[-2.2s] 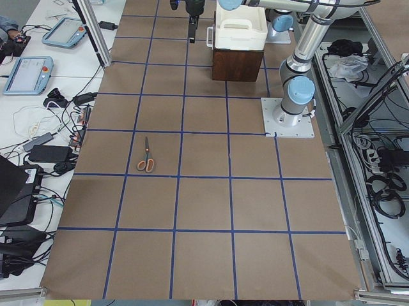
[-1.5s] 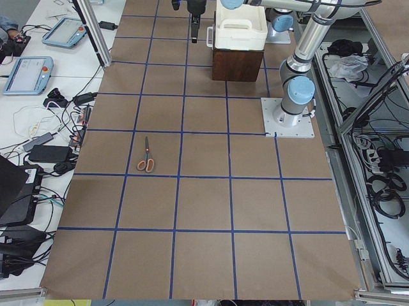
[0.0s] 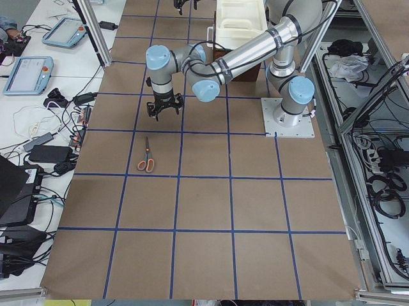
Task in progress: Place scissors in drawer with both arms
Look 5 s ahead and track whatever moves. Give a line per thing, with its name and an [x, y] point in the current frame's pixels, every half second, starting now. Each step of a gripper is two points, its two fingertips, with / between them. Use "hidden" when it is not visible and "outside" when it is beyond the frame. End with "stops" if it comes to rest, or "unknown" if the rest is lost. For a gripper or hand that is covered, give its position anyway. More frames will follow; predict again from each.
orange-handled scissors: [146, 157] [146, 157] [146, 157] [146, 157] [146, 157] [147, 158] [148, 158] [149, 159] [148, 159] [148, 152] [148, 142]
robot's left gripper: [152, 129]/[171, 125] [142, 144]/[161, 145] [141, 152]/[159, 154] [143, 154]/[161, 156] [144, 155]/[160, 157] [145, 156]/[159, 157] [145, 156]/[158, 158] [147, 157]/[155, 158] [148, 156]/[155, 157] [147, 153]/[154, 154] [148, 139]/[155, 140]
robot's right gripper: [182, 21]/[196, 16] [185, 33]/[200, 28] [188, 38]/[203, 35] [191, 40]/[206, 36] [193, 40]/[208, 36] [196, 42]/[210, 37] [197, 44]/[211, 39] [198, 45]/[211, 40] [198, 46]/[211, 41] [196, 47]/[209, 41] [192, 47]/[205, 41]

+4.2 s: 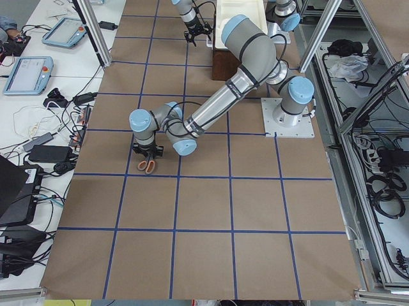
orange-handled scissors: [148, 159] [148, 149] [148, 138] [151, 125] [157, 109] [164, 92] [170, 83] [174, 78] stops
wooden drawer with white handle: [228, 41] [224, 41] [221, 41] [217, 41] [212, 41] [208, 41] [204, 41] [202, 41] [200, 41] [198, 41] [196, 41]
robot's left gripper: [147, 156]/[154, 157] [147, 149]/[154, 150] [148, 135]/[155, 136] [150, 126]/[157, 127] [156, 107]/[164, 108] [164, 89]/[171, 90] [172, 78]/[180, 79] stops
robot's right gripper: [198, 47]/[211, 41] [195, 47]/[208, 41] [191, 47]/[204, 41] [187, 47]/[200, 41] [183, 47]/[196, 41] [179, 46]/[193, 41] [176, 47]/[190, 42] [173, 46]/[187, 41] [172, 46]/[185, 41] [170, 47]/[183, 42] [168, 47]/[182, 42]

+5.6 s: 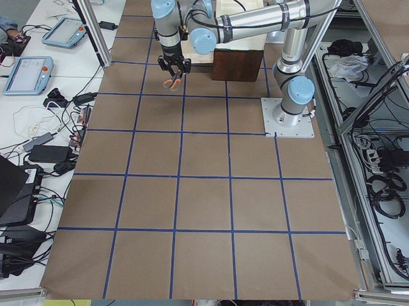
orange-handled scissors: [174, 78] [177, 73] [180, 67] [190, 50] [196, 36] [193, 33] [192, 32] [193, 34] [195, 37] [196, 39] [197, 40]
robot's left gripper: [174, 78]/[182, 78] [175, 77]/[182, 77] [179, 68]/[186, 69] [189, 50]/[196, 50] [197, 34]/[204, 34] [191, 32]/[198, 32] [191, 32]/[197, 32] [193, 35]/[199, 35] [195, 38]/[201, 38] [195, 40]/[201, 40] [197, 42]/[202, 42]
robot's right gripper: [165, 46]/[179, 42] [165, 46]/[179, 41] [167, 35]/[181, 30] [167, 11]/[180, 4] outside outside outside outside stops

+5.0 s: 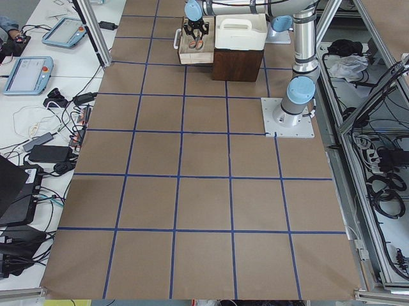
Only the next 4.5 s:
robot's left gripper: [197, 42]/[202, 42] [198, 44]/[204, 43] [198, 44]/[205, 43] [193, 38]/[207, 38] [185, 23]/[200, 23] [182, 21]/[197, 17] [186, 30]/[193, 19] [189, 40]/[191, 29] [192, 41]/[192, 28] [193, 41]/[193, 28]

